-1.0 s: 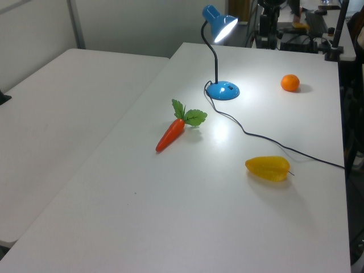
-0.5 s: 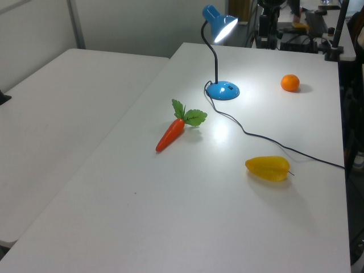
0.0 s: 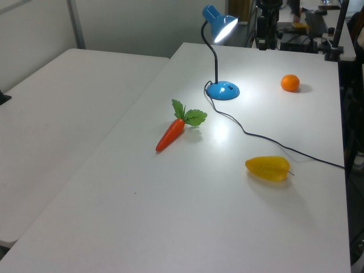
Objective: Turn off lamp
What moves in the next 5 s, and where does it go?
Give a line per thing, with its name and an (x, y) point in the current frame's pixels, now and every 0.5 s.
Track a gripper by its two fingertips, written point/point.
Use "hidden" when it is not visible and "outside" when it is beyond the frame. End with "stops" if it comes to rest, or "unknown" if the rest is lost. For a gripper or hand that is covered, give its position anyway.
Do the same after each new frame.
gripper: (271, 38)/(263, 50) (270, 43)/(264, 51) (267, 49)/(266, 49) (261, 58)/(261, 59) (259, 77)/(259, 77) (249, 86)/(248, 86) (241, 86)/(241, 86) (236, 84)/(236, 84) (235, 85)/(235, 85) stops

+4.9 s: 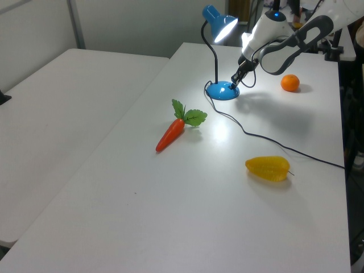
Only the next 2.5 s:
gripper: (234, 87)/(233, 87) (235, 89)/(235, 89) (238, 93)/(238, 93) (243, 86)/(242, 86) (254, 70)/(254, 70) (261, 57)/(261, 58)

